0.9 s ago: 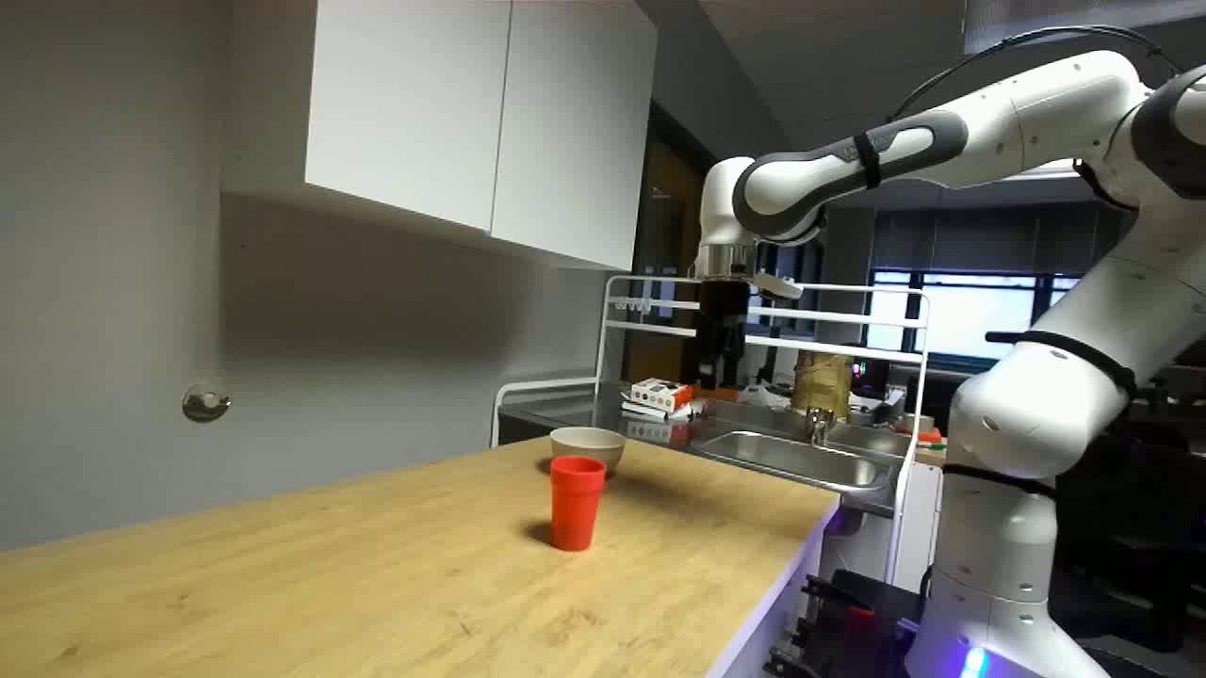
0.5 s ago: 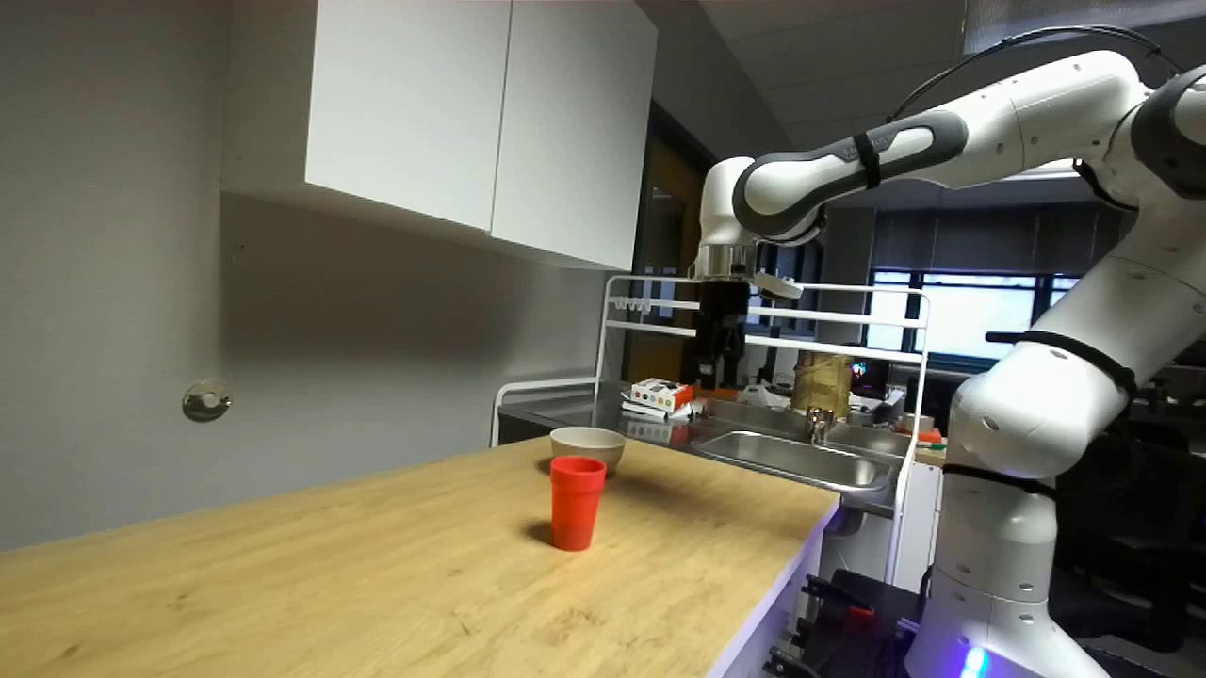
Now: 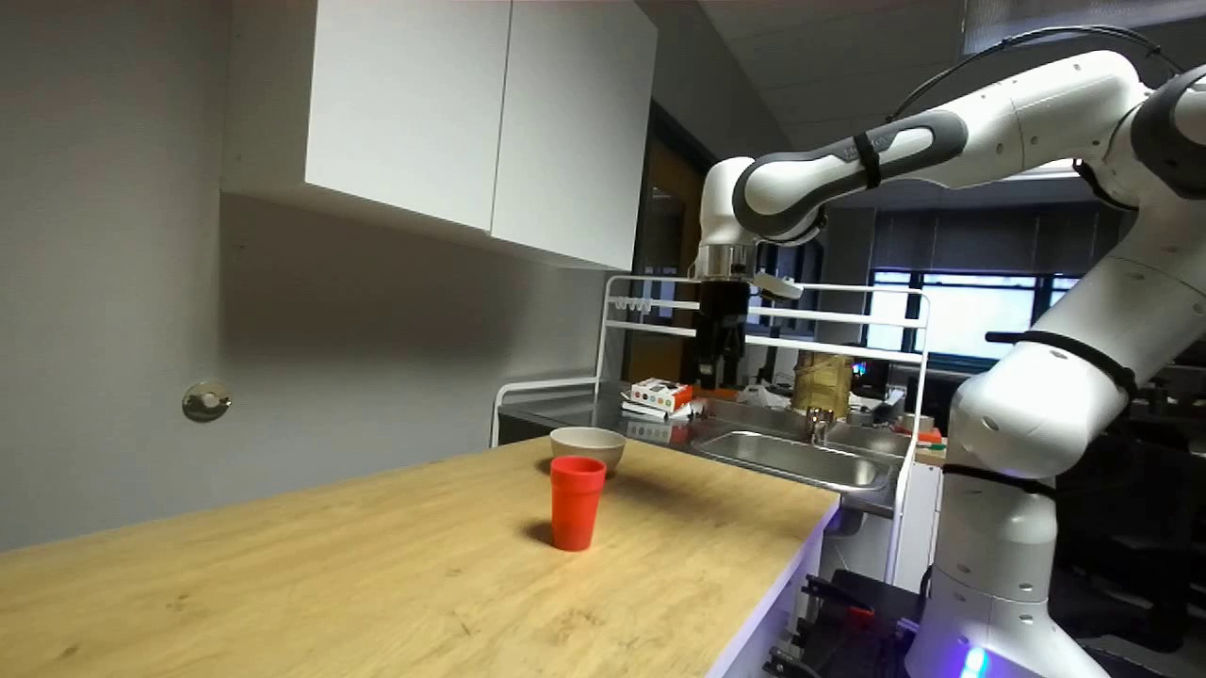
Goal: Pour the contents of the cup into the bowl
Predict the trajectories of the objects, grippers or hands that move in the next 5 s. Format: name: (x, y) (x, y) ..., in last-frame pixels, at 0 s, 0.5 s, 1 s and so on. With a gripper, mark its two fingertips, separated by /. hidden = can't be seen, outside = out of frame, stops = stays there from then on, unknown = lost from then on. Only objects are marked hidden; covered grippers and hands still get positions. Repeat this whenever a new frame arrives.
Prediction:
red plastic cup: (577, 503) (577, 503) (577, 503) (577, 503) (577, 503) (576, 502) (575, 500) (577, 481) (588, 414) (596, 374) (581, 381)
gripper: (728, 383)/(708, 387) (720, 388)/(700, 394) (681, 410)/(665, 424) (634, 422)/(626, 449) (598, 449)/(592, 479) (579, 467)/(572, 493) (575, 496)/(572, 507) (573, 482)/(573, 484) (589, 403)/(589, 404) (601, 366)/(601, 365) (586, 371)/(586, 370)

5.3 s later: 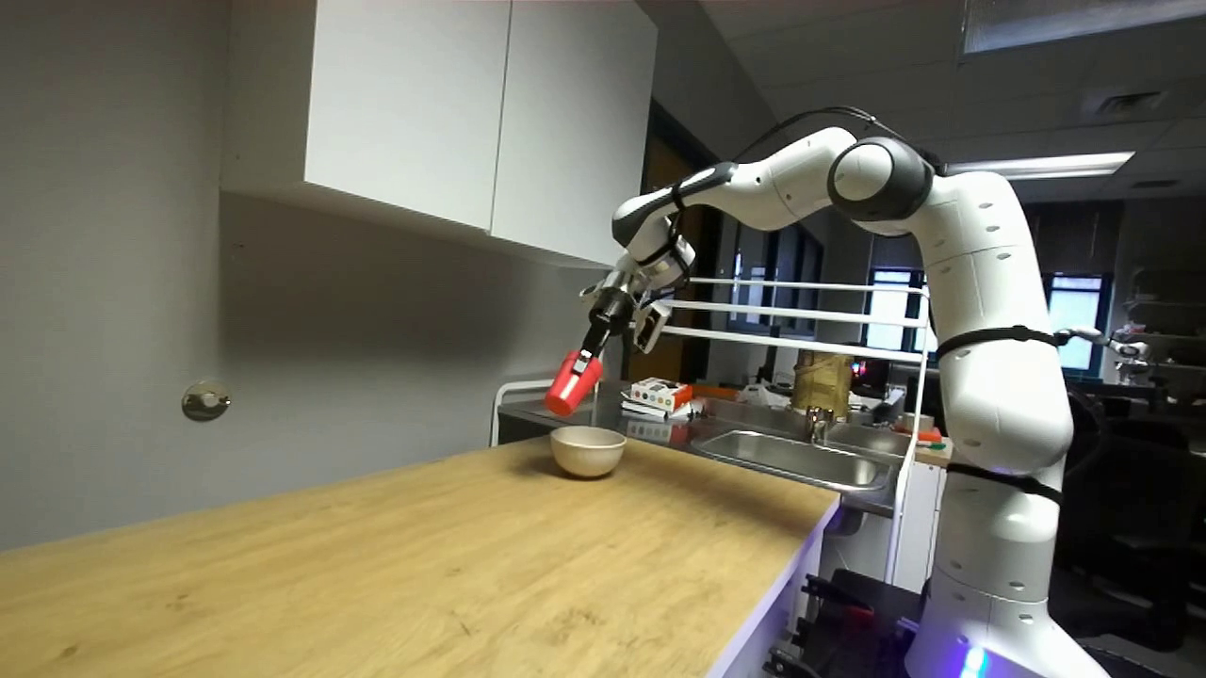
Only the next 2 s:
red plastic cup: (573, 384) (571, 382) (565, 381) (562, 369) (563, 358)
gripper: (579, 375)/(579, 373) (577, 370)/(578, 368) (572, 370)/(573, 368) (568, 355)/(569, 352) (570, 345)/(571, 342)

